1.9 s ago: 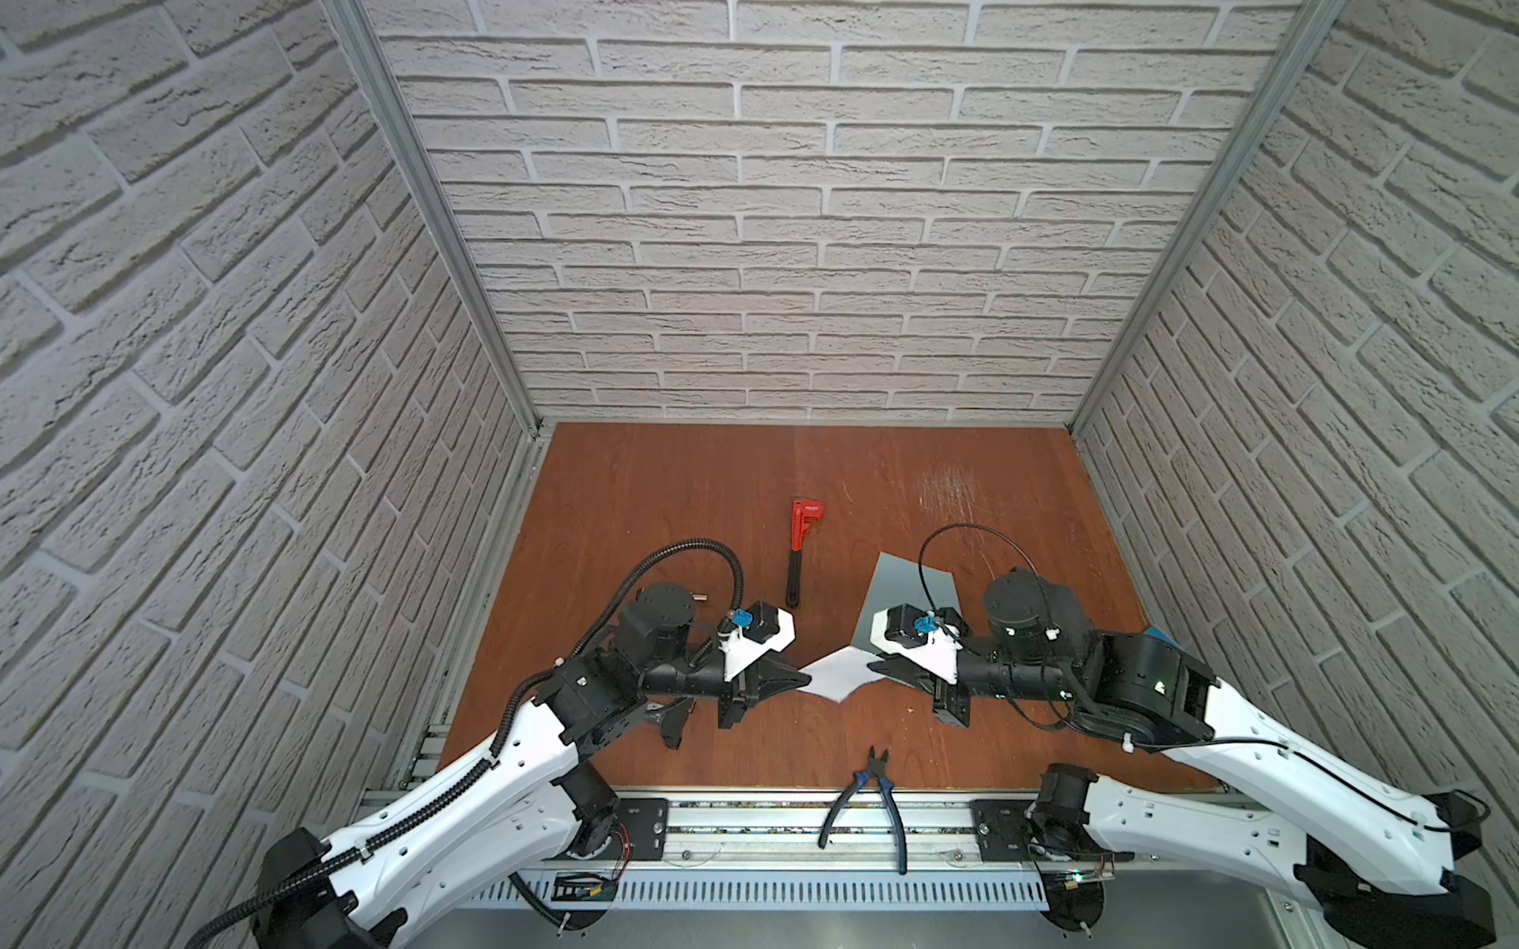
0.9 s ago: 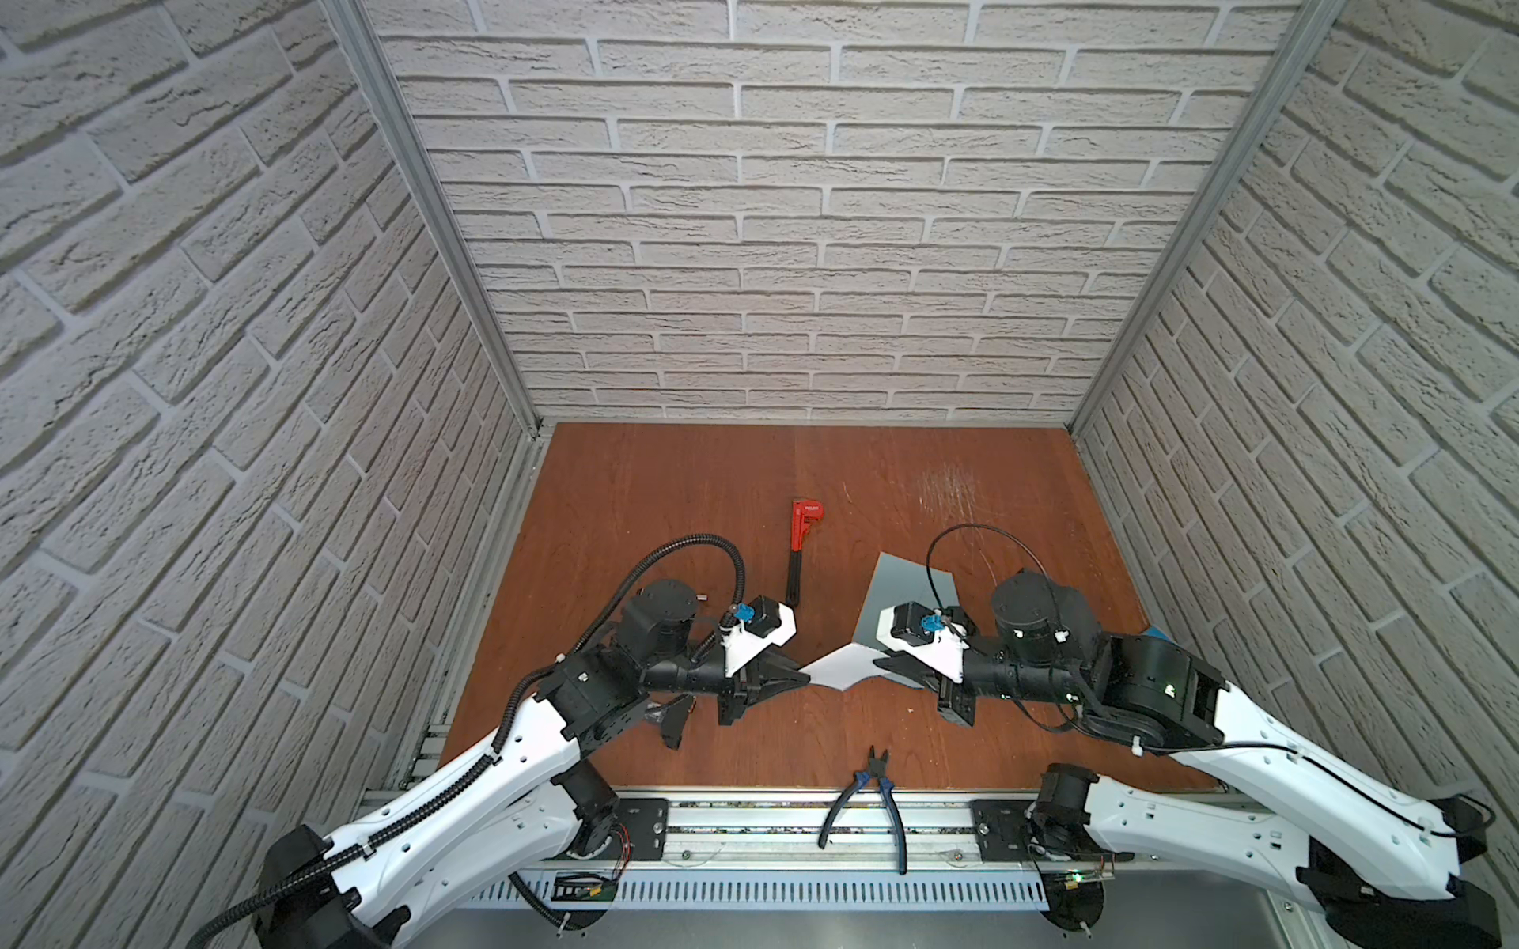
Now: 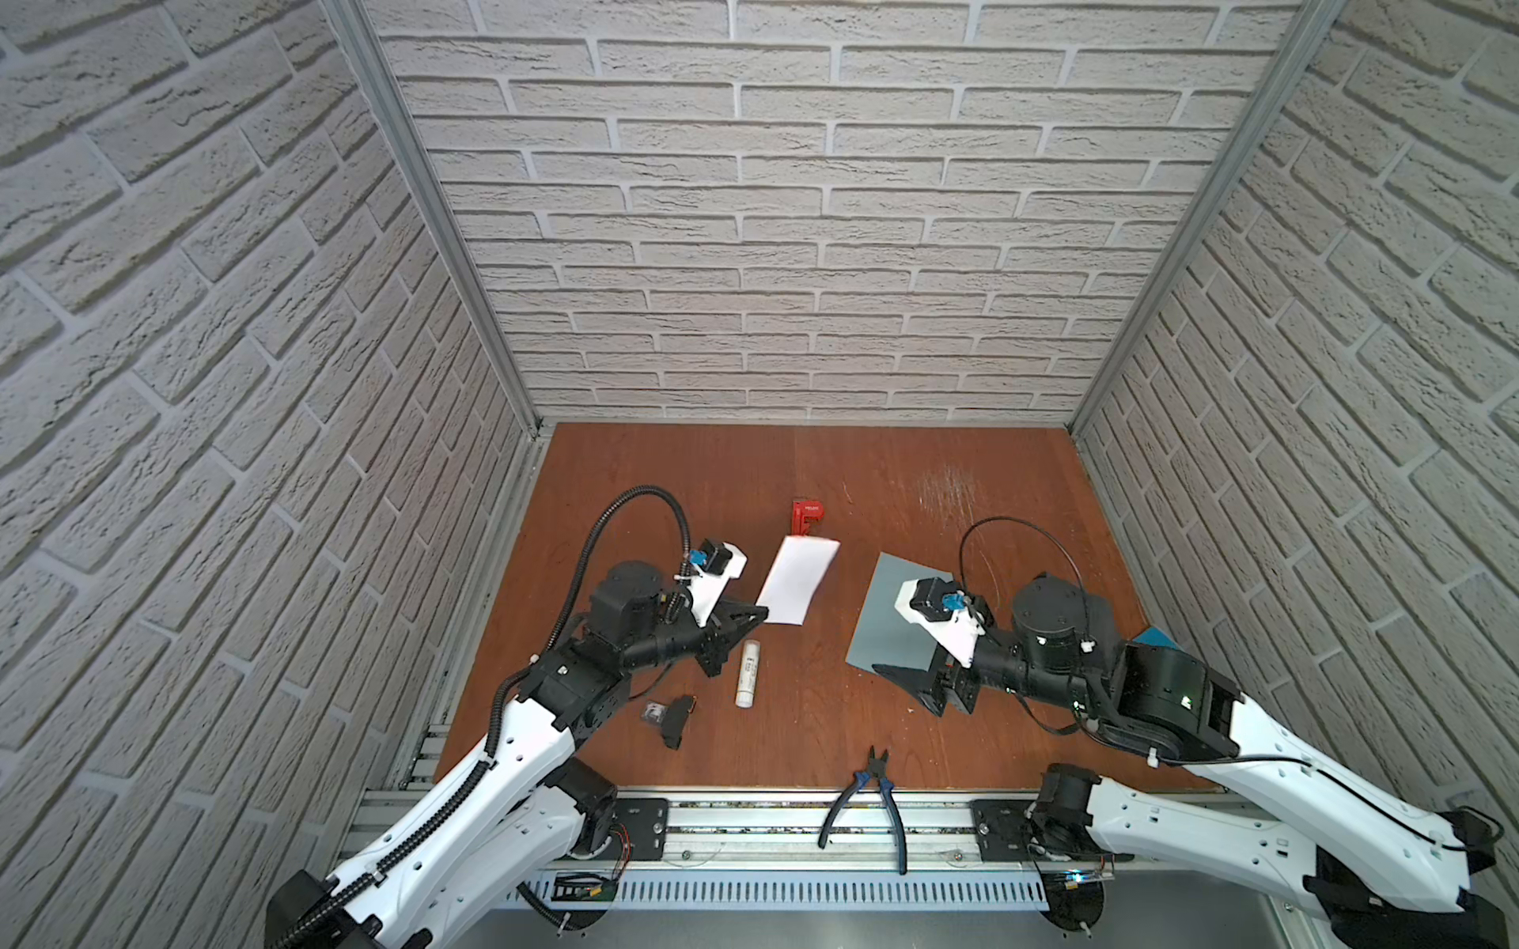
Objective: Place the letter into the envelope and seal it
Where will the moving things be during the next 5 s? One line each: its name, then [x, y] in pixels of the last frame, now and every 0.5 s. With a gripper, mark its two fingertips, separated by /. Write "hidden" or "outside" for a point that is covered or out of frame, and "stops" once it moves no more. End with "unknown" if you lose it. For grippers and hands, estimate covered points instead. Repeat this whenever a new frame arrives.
white folded letter: [797, 579] [738, 558] [738, 563] [744, 568] stops
light blue envelope: [902, 619] [902, 619] [902, 619] [902, 619] [902, 619] [902, 619] [902, 619] [902, 619] [897, 618] [883, 626] [862, 641]
left gripper: [769, 610]/[769, 614] [729, 588]/[729, 593] [731, 584]/[731, 591] [737, 586]/[737, 591] [744, 584]/[744, 589] [745, 565]/[742, 574] [767, 586]/[762, 600] [779, 611]/[774, 625] stops
right gripper: [878, 664]/[873, 671] [854, 626]/[859, 638] [845, 622]/[851, 636] [839, 620]/[846, 634] [838, 619]/[845, 633] [860, 611]/[869, 627] [921, 616]/[926, 631] [947, 629]/[951, 639] [935, 633]/[938, 641] [917, 639]/[920, 646] [896, 647]/[898, 654]

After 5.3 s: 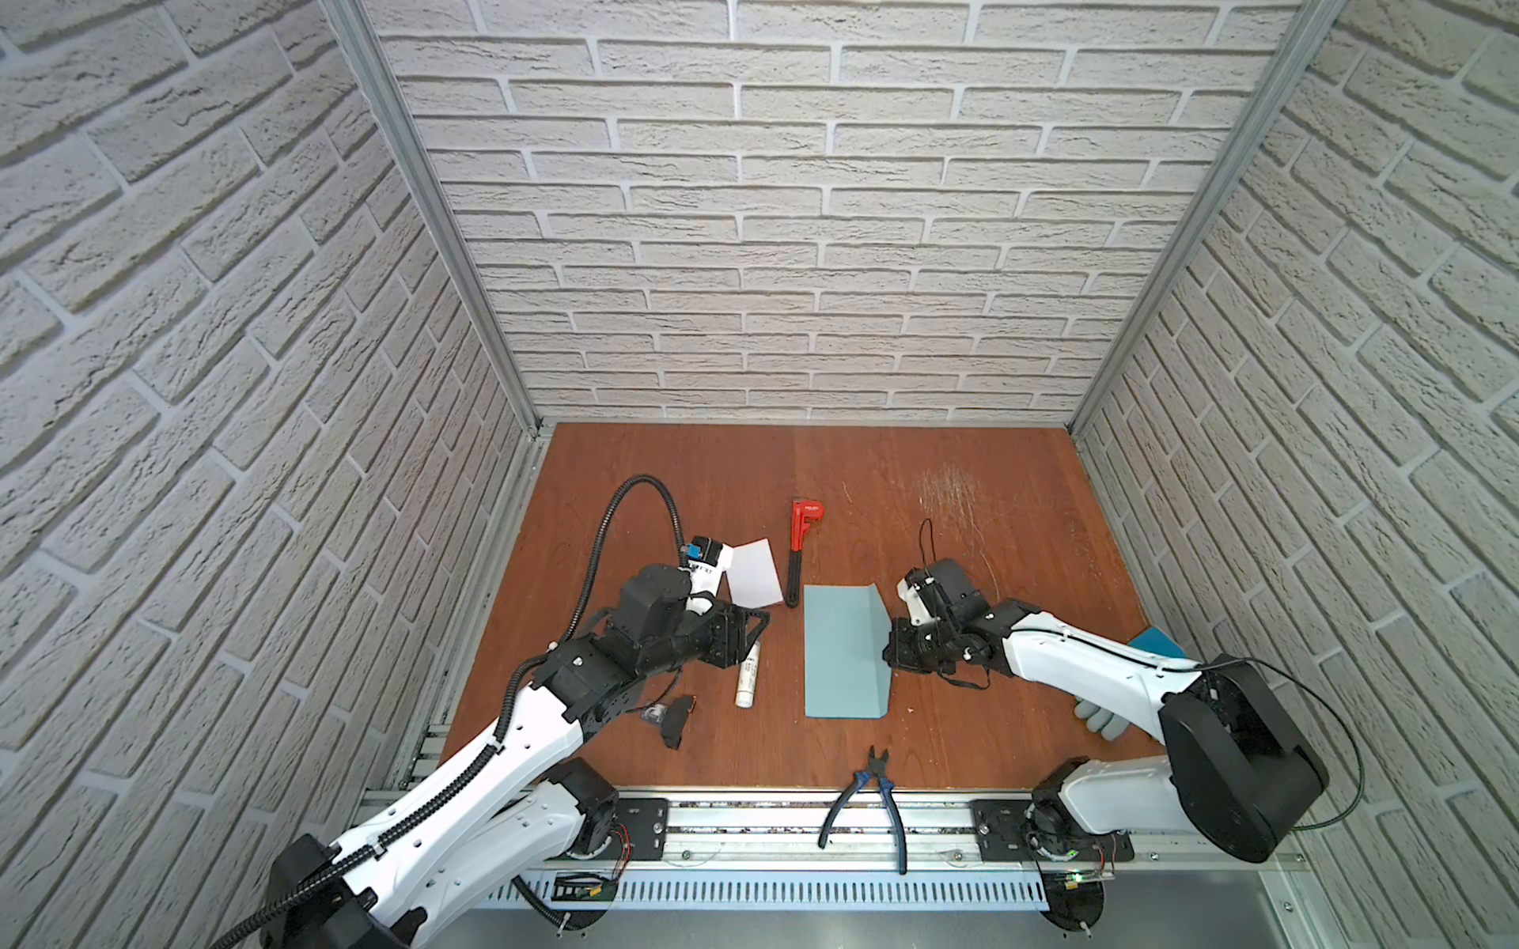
left gripper: [769, 614]/[764, 629] [763, 616]/[758, 631] [735, 622]/[730, 640] [717, 615]/[714, 634] [713, 597]/[709, 616] [709, 592]/[706, 608] [712, 592]/[708, 606] [714, 590]/[710, 604] [713, 589]/[710, 603] [710, 586]/[707, 600] [704, 577]/[701, 591]
right gripper: [883, 652]/[885, 660] [880, 646]/[883, 656] [902, 631]/[907, 643] [887, 629]/[892, 641] [827, 598]/[832, 612] [772, 565]/[778, 578] [748, 550]/[759, 562] [747, 549]/[758, 559] [754, 553]/[759, 561] [759, 553]/[761, 560] [765, 537]/[767, 544]

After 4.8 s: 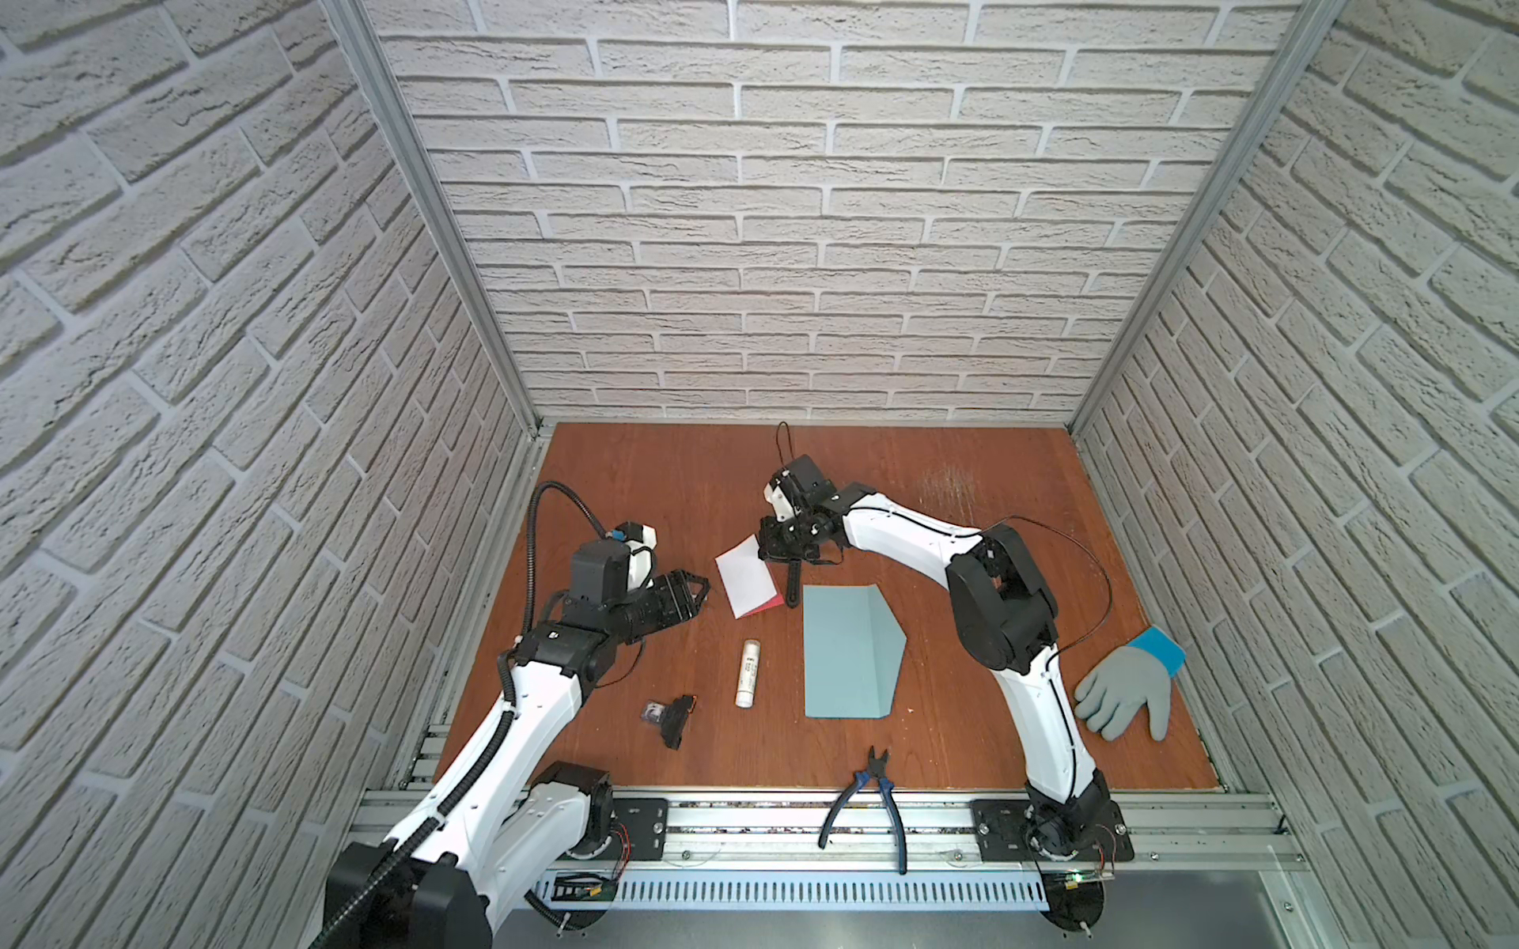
white folded letter: [748, 577] [755, 541] [800, 583] [810, 588] [816, 591] [823, 595] [827, 596] [828, 597] [841, 603] [874, 621] [899, 637]
left gripper: [707, 581]/[703, 595] [700, 572]/[698, 584] [734, 570]/[731, 579] [789, 570]/[787, 577] [810, 562]/[807, 569] [817, 558]/[815, 565] [825, 558]/[823, 565] [831, 556]/[828, 563] [827, 568]/[824, 575] [817, 606]/[815, 614] [810, 636]/[808, 646]
right gripper: [757, 550]/[759, 558] [776, 517]/[778, 524] [817, 559]/[819, 564] [829, 565]/[831, 569] [836, 570]/[839, 576] [841, 587]/[843, 595] [829, 595]/[830, 604] [820, 590]/[822, 596] [835, 600]/[837, 605] [870, 619]/[872, 624] [895, 635]/[897, 640]

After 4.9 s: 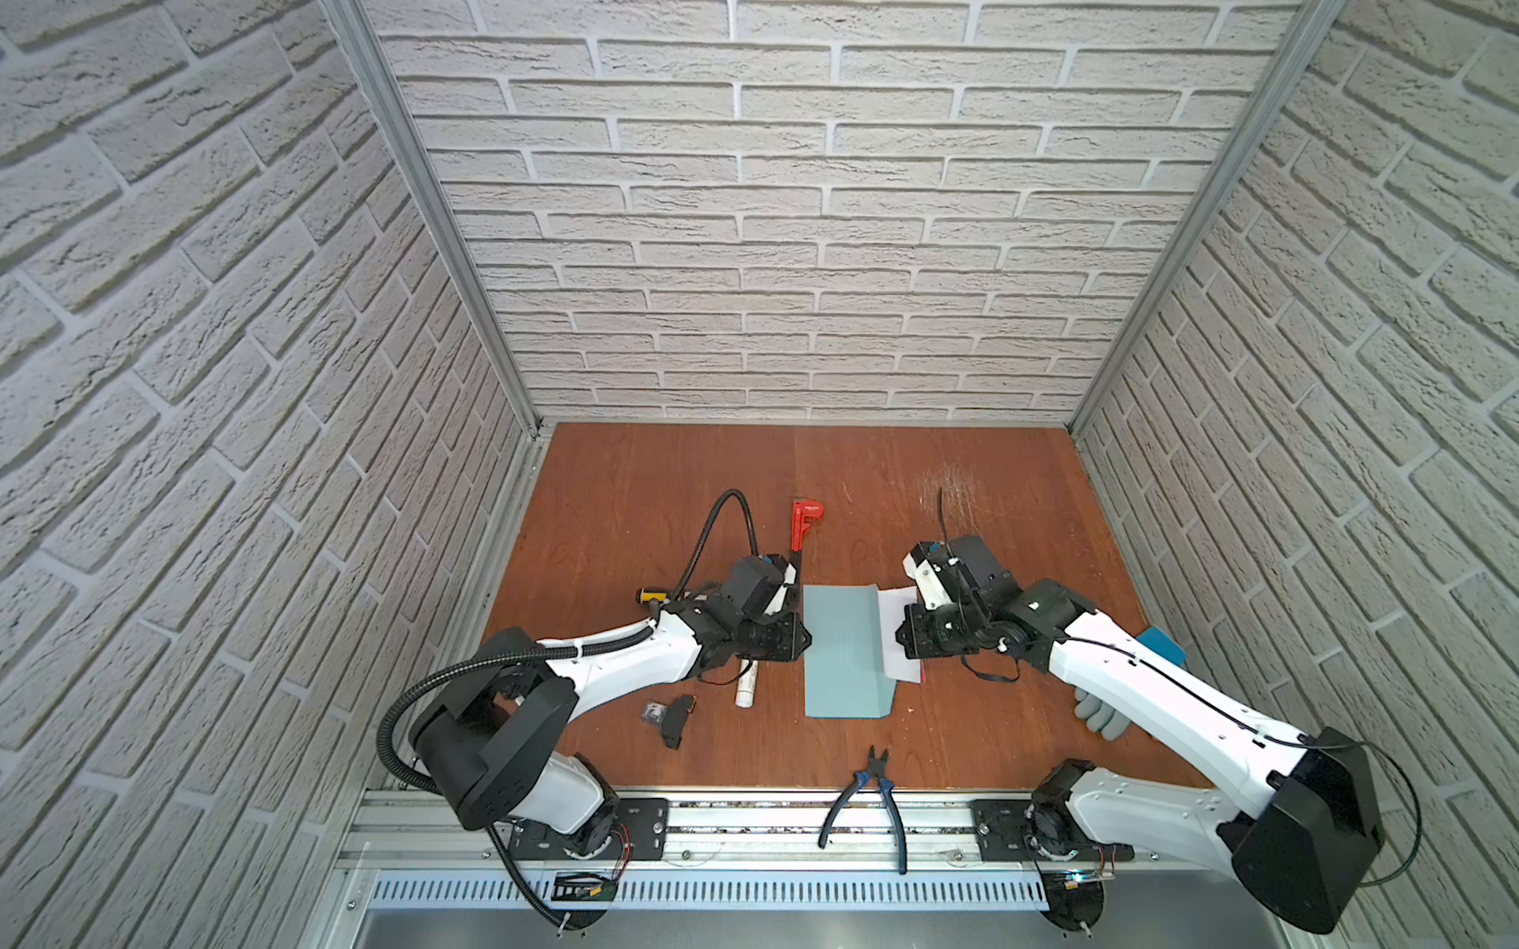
white folded letter: [900, 636] [895, 644] [890, 652] [885, 655] [887, 657] [888, 657] [890, 651] [896, 646] [894, 643] [889, 635] [873, 597]
left gripper: [809, 636]/[807, 645] [814, 639]/[812, 648] [819, 642]/[817, 651] [824, 643]/[821, 650] [824, 643]/[821, 650] [825, 643]/[823, 650] [828, 643]/[825, 650] [836, 643]/[834, 650] [835, 642]/[833, 648] [835, 630]/[833, 638] [835, 579]/[833, 588]
right gripper: [897, 633]/[900, 638] [886, 639]/[889, 645] [875, 645]/[878, 652] [878, 650]/[881, 657] [883, 652]/[886, 659] [885, 652]/[888, 660] [887, 647]/[890, 654] [890, 642]/[892, 649] [883, 640]/[885, 647] [878, 631]/[880, 638] [863, 594]/[866, 599]

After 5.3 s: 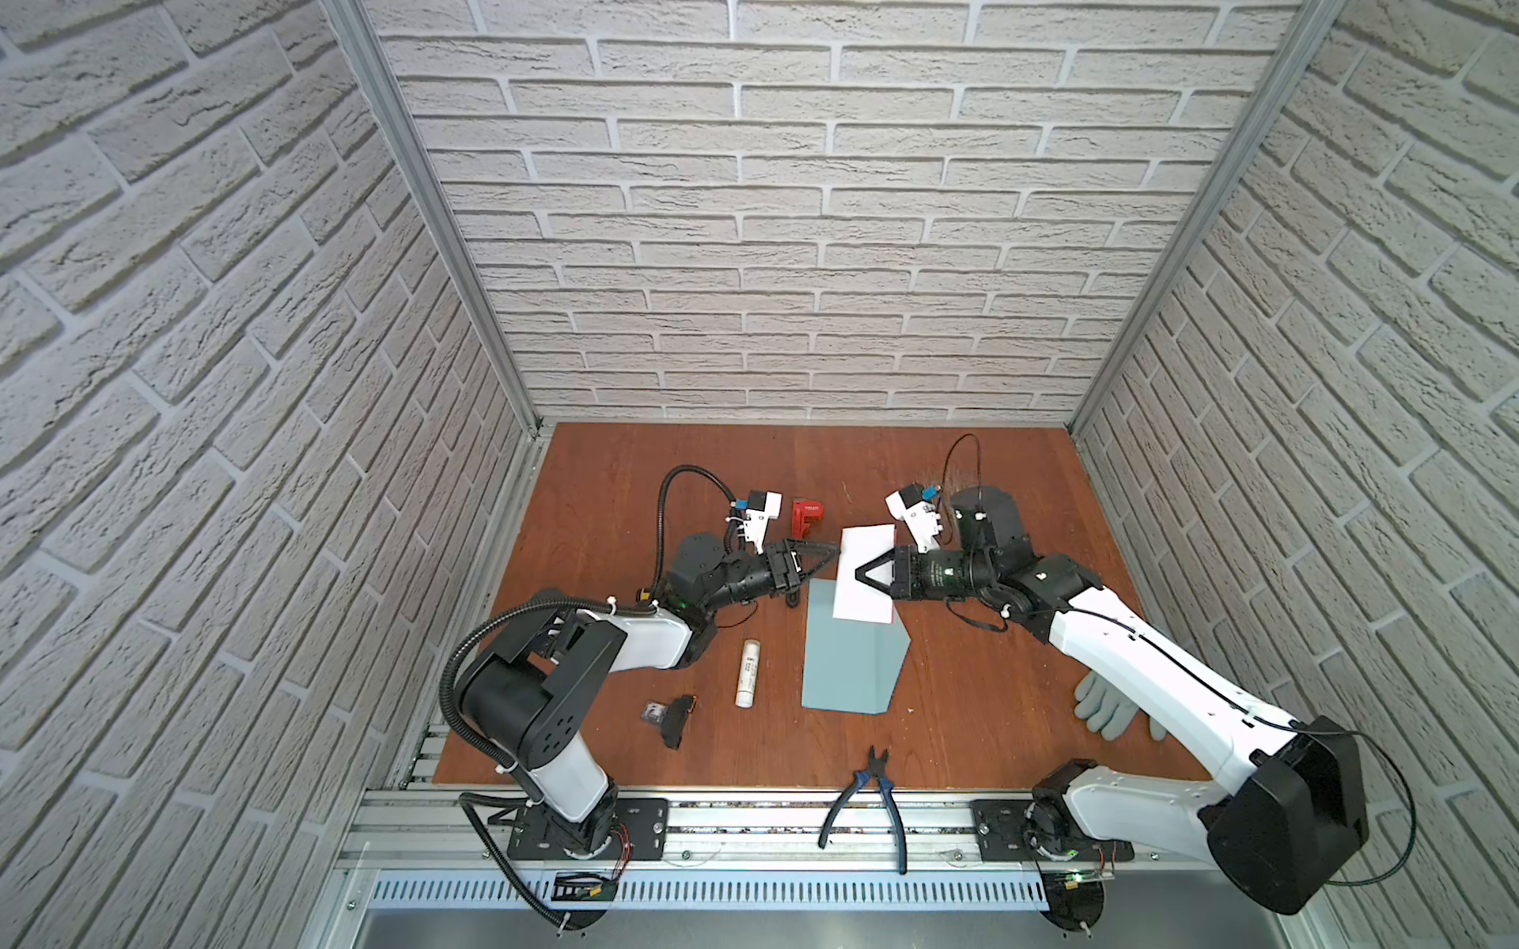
white folded letter: [864, 574] [862, 571] [856, 572] [843, 591] [833, 622] [833, 636] [836, 638] [839, 642] [843, 645] [851, 636] [862, 622]
left gripper: [835, 548]/[833, 558] [844, 543]/[842, 552] [843, 546]/[841, 553] [836, 565]/[834, 572] [834, 599]/[832, 605] [838, 619]/[835, 624] stops
right gripper: [854, 572]/[857, 577] [849, 568]/[852, 573] [850, 573]/[853, 580] [860, 582]/[873, 578] [860, 594]/[882, 570] [833, 614]/[845, 591] [834, 614]/[845, 595] [835, 614]/[845, 601] [835, 614]/[845, 607] [850, 602]/[852, 597] [861, 591]/[864, 586]

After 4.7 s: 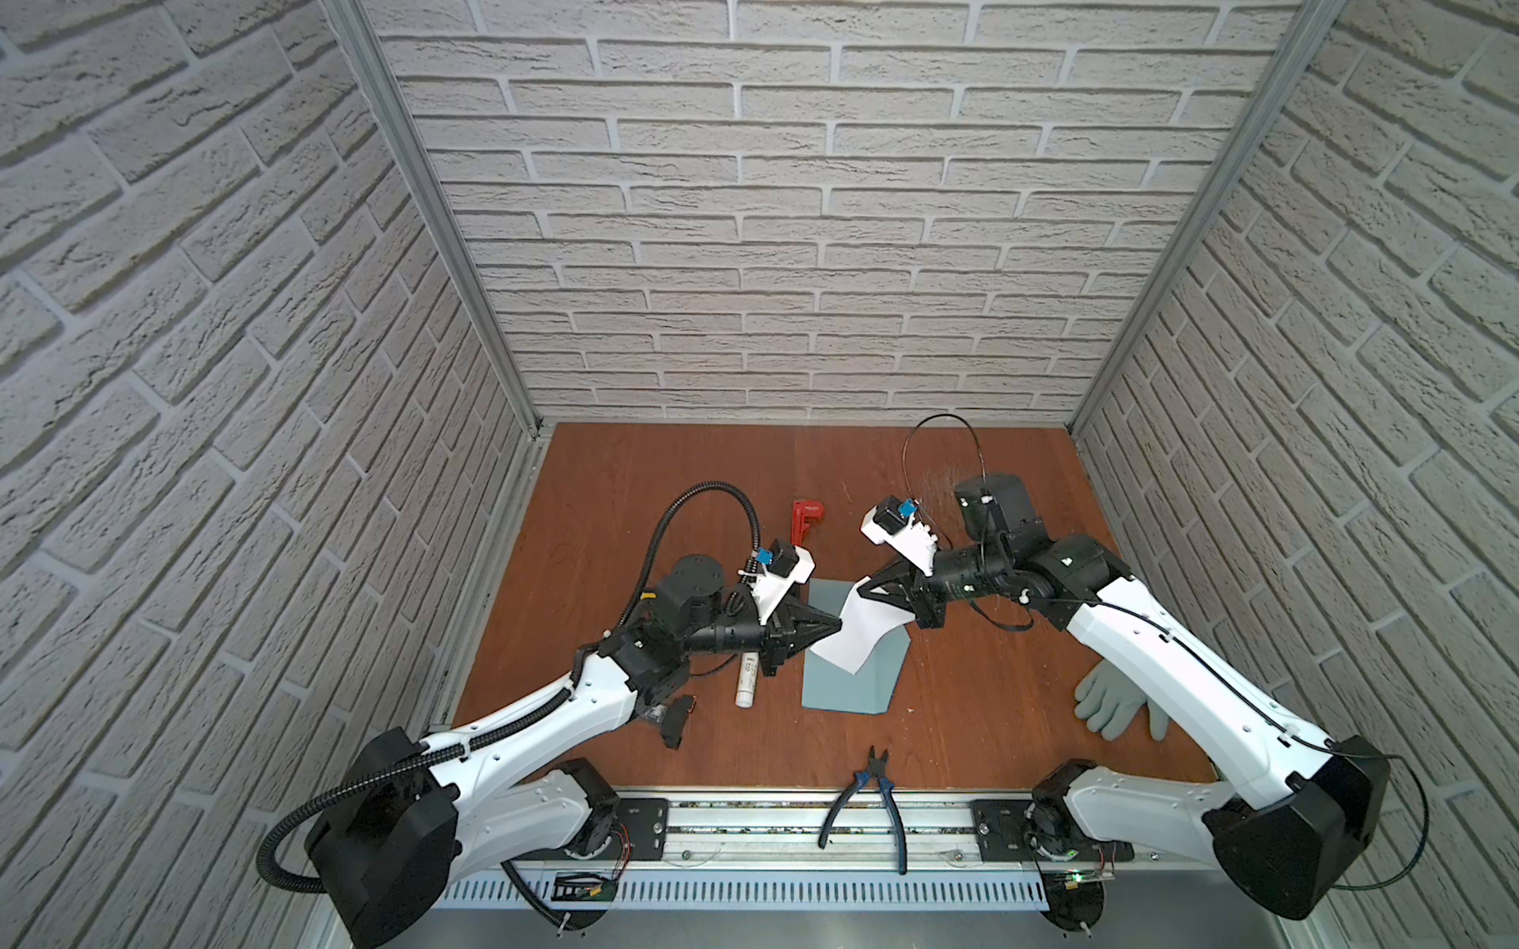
white folded letter: [859, 626] [864, 620] [857, 598] [841, 566] [831, 540] [843, 534] [848, 532] [868, 536] [900, 578] [913, 622] [904, 639]
left gripper: [843, 622]/[840, 626] [837, 622]/[835, 626] [828, 609]/[826, 614] [816, 588]/[814, 593] [810, 571]/[807, 575] [824, 565]/[821, 569] [828, 563]/[826, 568] [825, 568]/[821, 577] [821, 599]/[818, 610] [823, 628]/[821, 637] [821, 638]/[819, 646]
right gripper: [859, 591]/[862, 586] [863, 591]/[865, 586] [864, 591]/[873, 582] [865, 591]/[885, 577] [863, 585]/[890, 569] [847, 558]/[864, 553] [846, 541]/[855, 541] [862, 536]/[865, 539] [895, 578]/[897, 581] [908, 622]/[910, 626] [899, 639]/[901, 644]

